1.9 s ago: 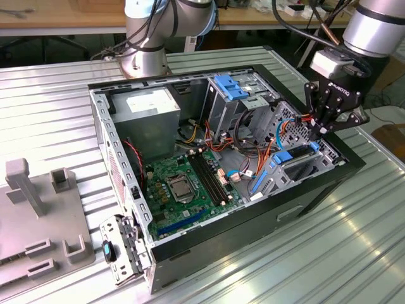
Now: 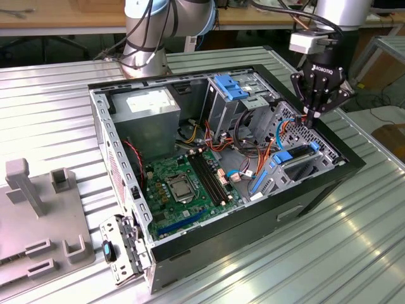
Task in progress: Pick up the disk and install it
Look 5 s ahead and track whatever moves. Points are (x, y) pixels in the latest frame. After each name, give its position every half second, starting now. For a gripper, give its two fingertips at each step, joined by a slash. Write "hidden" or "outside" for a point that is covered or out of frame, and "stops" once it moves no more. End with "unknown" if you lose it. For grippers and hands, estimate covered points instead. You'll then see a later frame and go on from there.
gripper: (313, 123)/(313, 123) (313, 121)/(313, 121) (313, 119)/(313, 119) (312, 117)/(312, 117) (311, 115)/(312, 115) (311, 113)/(311, 113) (311, 111)/(311, 111) (311, 110)/(311, 110) (311, 107)/(311, 107) (311, 105)/(311, 105) (310, 103)/(310, 103)

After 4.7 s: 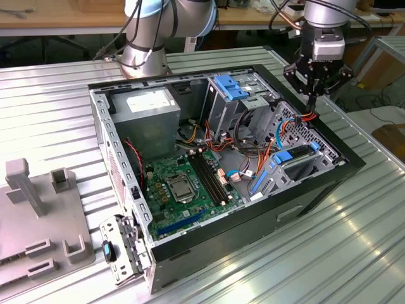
gripper: (311, 104)/(311, 104) (310, 102)/(310, 102) (309, 101)/(310, 101) (308, 99)/(309, 99) (308, 98)/(309, 98) (306, 99)/(311, 97) (303, 99)/(314, 96) (304, 100)/(314, 96) (301, 101)/(312, 97) (304, 104)/(315, 100) (307, 106)/(317, 103)

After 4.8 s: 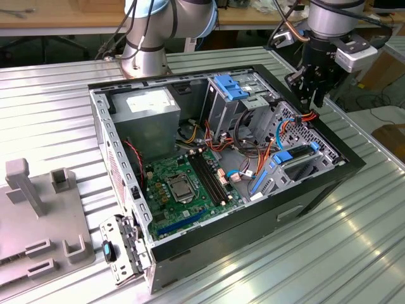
gripper: (306, 105)/(317, 102) (309, 108)/(320, 105) (311, 111)/(322, 107) (311, 110)/(322, 106) (312, 111)/(324, 107) (313, 112)/(324, 108) (312, 112)/(323, 108) (312, 113)/(323, 109) (315, 112)/(321, 110) stops

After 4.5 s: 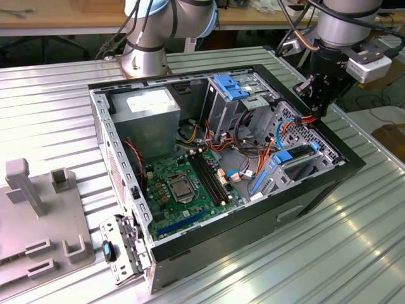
gripper: (315, 112)/(320, 110) (314, 111)/(319, 109) (314, 111)/(318, 109) (315, 110)/(317, 109) (316, 109)/(318, 108) (317, 107)/(319, 106) (320, 109)/(323, 108) (319, 110)/(322, 109) (314, 112)/(317, 111) (308, 115)/(311, 114) (307, 115)/(310, 114)

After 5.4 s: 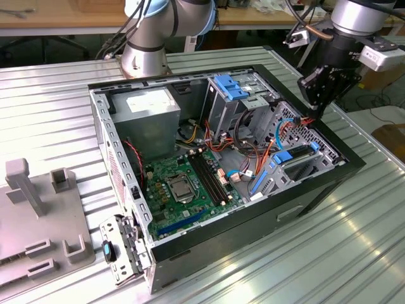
SATA power plug with red and orange wires: (306, 120) (305, 118) (303, 115) (302, 113) (300, 112) (299, 110) (297, 109) stops
gripper: (313, 113)/(315, 113) (313, 112)/(316, 112) (312, 110)/(315, 110) (307, 106)/(309, 106) (303, 102)/(306, 102) (304, 103)/(306, 102) stops

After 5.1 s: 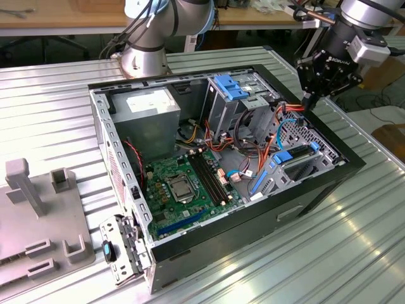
gripper: (306, 103)/(309, 103) (306, 103)/(309, 104) (307, 103)/(310, 104) (307, 103)/(310, 105) (307, 104)/(310, 105) (307, 104)/(310, 106) (307, 105)/(310, 106) (303, 106)/(306, 108) (304, 107)/(306, 109) (303, 110)/(305, 112) (302, 112)/(305, 114)

